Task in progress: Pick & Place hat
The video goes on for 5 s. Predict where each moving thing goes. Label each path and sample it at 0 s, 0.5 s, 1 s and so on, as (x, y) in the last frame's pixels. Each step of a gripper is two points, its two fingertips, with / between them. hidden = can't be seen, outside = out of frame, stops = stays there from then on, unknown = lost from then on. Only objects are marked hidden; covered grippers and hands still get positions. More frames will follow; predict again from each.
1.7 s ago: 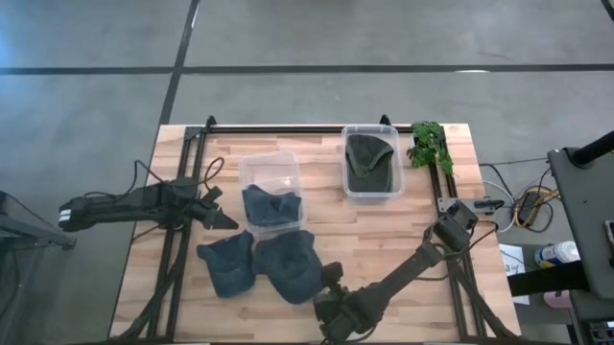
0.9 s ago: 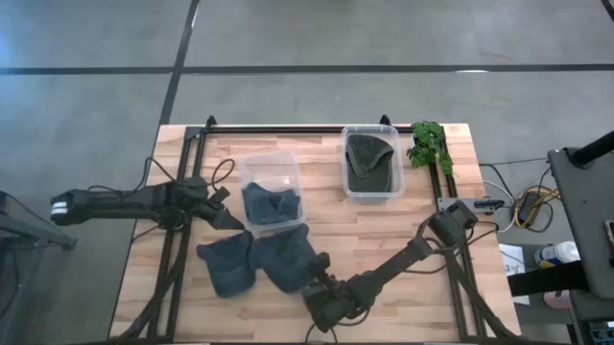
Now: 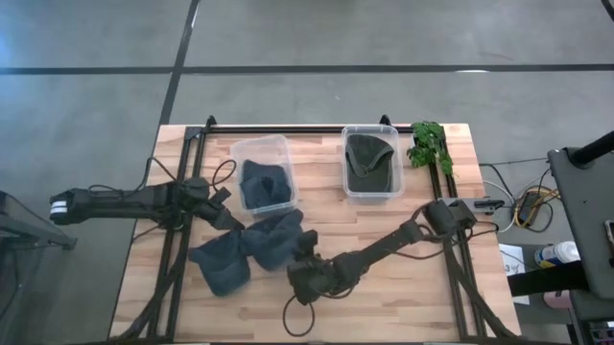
dark blue baseball cap: (274, 241) (278, 243) (277, 240) (259, 220) (266, 206) (289, 222) (304, 227) (294, 215) (278, 209) (273, 219) (272, 221)
robot's left gripper: (244, 227)/(246, 228) (245, 225)/(247, 227) (247, 226)/(247, 228) (251, 214)/(250, 216) (246, 216)/(248, 218) (243, 211)/(246, 214) (251, 212)/(250, 214) (245, 220)/(246, 223) (257, 215)/(257, 218) (267, 215)/(268, 219) (278, 212)/(280, 217)
robot's right gripper: (291, 254)/(291, 254) (307, 245)/(307, 245) (313, 226)/(313, 225) (294, 216)/(294, 216) (295, 198)/(295, 198) (319, 233)/(319, 233) (329, 216)/(329, 215) (333, 208)/(333, 208) (318, 202)/(319, 202) (301, 216)/(301, 216) (291, 223)/(291, 223)

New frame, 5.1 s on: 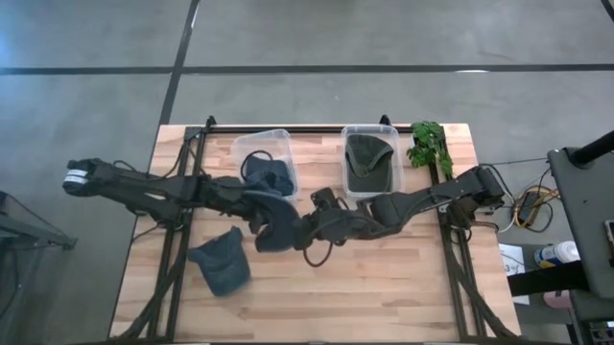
dark blue baseball cap: (272, 220) (270, 209) (270, 192) (276, 168) (279, 163) (271, 166) (279, 159) (282, 167) (288, 193) (294, 223) (298, 237)
folded dark blue cap: (268, 179) (268, 179) (268, 179) (268, 179) (268, 179) (268, 179) (268, 179) (269, 180) (280, 210) (292, 248) (296, 261)
clear plastic bin: (266, 171) (266, 171) (266, 171) (266, 171) (266, 171) (266, 171) (266, 171) (267, 171) (279, 200) (293, 235) (297, 246)
robot's left gripper: (279, 212)/(281, 217) (270, 210)/(272, 216) (258, 192)/(260, 198) (250, 162)/(254, 168) (238, 165)/(244, 172) (230, 163)/(236, 170) (236, 171)/(242, 177) (233, 178)/(240, 182) (241, 194)/(247, 197) (256, 202)/(261, 206) (263, 199)/(267, 203)
robot's right gripper: (289, 222)/(290, 222) (289, 210)/(289, 210) (290, 202)/(290, 202) (293, 179)/(293, 179) (297, 170)/(297, 171) (289, 171)/(289, 171) (300, 158)/(300, 157) (302, 156)/(302, 156) (303, 178)/(303, 178) (317, 221)/(317, 221) (331, 216)/(331, 216)

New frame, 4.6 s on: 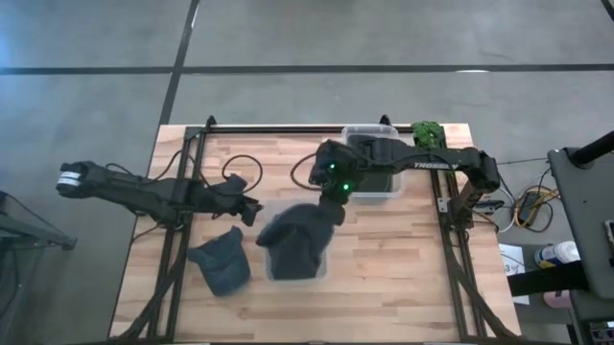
dark blue baseball cap: (296, 229) (299, 239) (303, 248) (302, 249) (297, 243) (294, 241) (293, 241) stops
folded dark blue cap: (295, 256) (296, 262) (298, 269) (296, 268) (293, 262) (290, 259) (290, 259) (290, 259) (289, 259) (288, 259) (282, 262)
robot's right gripper: (316, 218)/(316, 218) (327, 216)/(327, 216) (319, 237)/(319, 237) (311, 229)/(311, 229) (307, 221)/(307, 220) (303, 220)/(303, 220) stops

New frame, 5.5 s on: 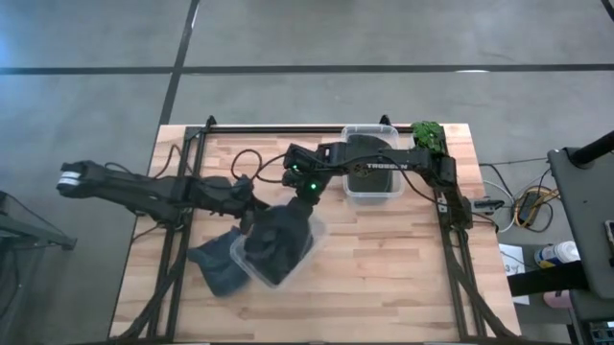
dark blue baseball cap: (279, 237) (280, 237) (281, 237) (282, 237) (281, 234) (279, 231) (280, 228) (279, 224) stops
folded dark blue cap: (272, 259) (273, 260) (274, 261) (274, 262) (273, 260) (272, 256) (272, 249) stops
clear plastic bin: (279, 245) (280, 246) (280, 248) (280, 248) (278, 246) (275, 241) (275, 236) (274, 233) stops
robot's left gripper: (272, 207)/(273, 213) (279, 209)/(281, 216) (281, 210)/(283, 216) (286, 212)/(288, 218) (271, 210)/(273, 217) (265, 202)/(268, 209) (269, 198)/(273, 205) (267, 183)/(271, 191) (270, 196)/(273, 205) (276, 191)/(279, 199) (257, 173)/(261, 183)
robot's right gripper: (294, 219)/(294, 218) (290, 219)/(290, 219) (296, 224)/(296, 223) (303, 204)/(306, 196) (282, 204)/(284, 198) (289, 209)/(290, 206) (292, 209)/(293, 208) (295, 206)/(296, 204) (304, 219)/(305, 217) (303, 218)/(304, 216) (294, 214)/(295, 212)

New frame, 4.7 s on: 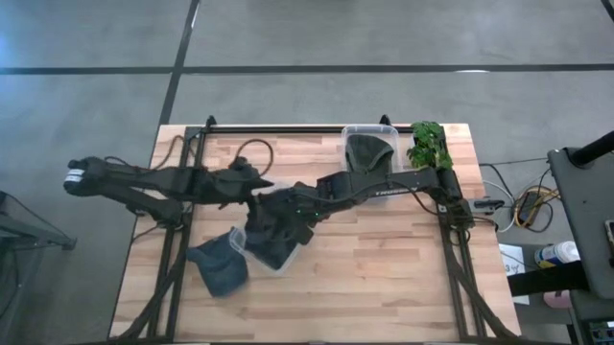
dark blue baseball cap: (278, 221) (281, 223) (284, 225) (286, 227) (287, 229) (288, 226) (288, 215) (289, 205) stops
dark blue baseball cap: (220, 263) (220, 263) (220, 263) (220, 263) (220, 263) (220, 263) (220, 263) (220, 263) (220, 263) (225, 265) (252, 275)
folded dark blue cap: (272, 244) (274, 246) (276, 248) (279, 249) (281, 250) (282, 246) (284, 235) (287, 223) stops
clear plastic bin: (274, 230) (277, 231) (279, 232) (282, 233) (285, 234) (286, 230) (288, 220) (290, 210) stops
robot's left gripper: (272, 183)/(276, 192) (247, 175)/(251, 184) (249, 196)/(253, 205) (259, 201)/(262, 209) (250, 202)/(253, 211) (256, 212)/(258, 220) (255, 199)/(258, 207) (248, 190)/(251, 199) (226, 224)/(227, 232) (218, 254)/(218, 263) (227, 272)/(227, 281)
robot's right gripper: (303, 218)/(304, 216) (279, 207)/(280, 205) (285, 215)/(287, 213) (298, 213)/(299, 211) (318, 234)/(319, 232) (321, 243)/(323, 241) (320, 210)/(322, 209) (330, 207)/(332, 205) (341, 243)/(343, 241) (342, 262)/(343, 260) (343, 276)/(344, 274)

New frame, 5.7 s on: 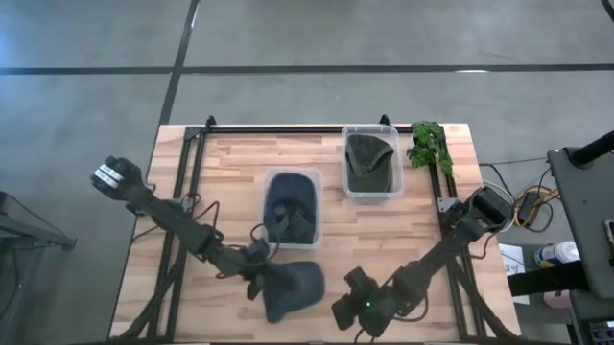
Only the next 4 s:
dark blue baseball cap: (291, 204) (291, 204) (291, 204) (293, 202) (294, 201) (294, 201) (293, 201) (289, 196) (284, 191)
dark blue baseball cap: (290, 288) (290, 288) (290, 288) (291, 288) (296, 291) (297, 285) (302, 281) (315, 260) (328, 231)
folded dark blue cap: (290, 221) (290, 221) (290, 221) (293, 219) (294, 218) (294, 218) (293, 218) (290, 213) (287, 207)
clear plastic bin: (292, 209) (292, 209) (292, 209) (294, 207) (296, 205) (296, 205) (295, 205) (290, 201) (286, 196)
robot's left gripper: (282, 278)/(282, 285) (265, 283)/(265, 291) (272, 288)/(273, 296) (278, 286)/(279, 294) (290, 287)/(293, 295) (303, 280)/(305, 288) (299, 281)/(300, 290) (261, 256)/(256, 262) (272, 222)/(271, 229)
robot's right gripper: (334, 305)/(336, 304) (330, 291)/(334, 289) (321, 282)/(328, 279) (321, 284)/(327, 279) (321, 288)/(328, 283) (317, 289)/(320, 286) (317, 287)/(317, 286) (341, 271)/(341, 270) (345, 238)/(345, 238)

